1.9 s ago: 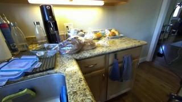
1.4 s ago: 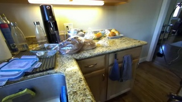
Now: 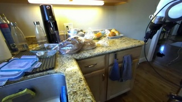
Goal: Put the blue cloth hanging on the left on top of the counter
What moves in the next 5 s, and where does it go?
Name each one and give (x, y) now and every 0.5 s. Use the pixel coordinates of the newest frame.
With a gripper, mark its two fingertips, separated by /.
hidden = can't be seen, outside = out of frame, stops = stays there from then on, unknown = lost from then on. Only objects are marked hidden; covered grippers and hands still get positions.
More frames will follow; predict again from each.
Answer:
gripper: (150, 38)/(145, 42) (150, 39)/(145, 42) (142, 47)/(136, 49) (135, 54)/(129, 55) (133, 57)/(127, 59) (132, 59)/(126, 61) (129, 64)/(123, 66) (127, 65)/(121, 67) (128, 65)/(123, 68) (125, 64)/(122, 68) (120, 62)/(117, 67)

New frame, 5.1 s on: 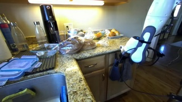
dark blue cloth: (115, 71) (115, 71) (115, 72) (115, 73) (117, 73) (118, 72) (119, 71) (121, 67) (123, 63) (123, 57) (122, 50)
gripper: (119, 61)/(116, 66) (118, 62)/(115, 66) (117, 63)/(115, 66) (116, 64)/(115, 65) (118, 66)/(117, 66) (120, 64)/(119, 65) (120, 63)/(119, 64) (122, 60)/(122, 61) (123, 55)/(123, 55) (124, 49)/(124, 50) (123, 41)/(123, 41)

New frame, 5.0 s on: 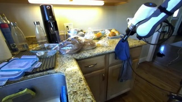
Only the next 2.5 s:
dark blue cloth: (122, 50) (123, 44) (122, 42) (120, 41) (119, 41) (120, 43)
gripper: (123, 41)/(123, 41) (124, 35)/(123, 36) (122, 32)/(121, 33) (118, 33)/(118, 33) (118, 34)/(116, 36) (119, 33)/(115, 37)

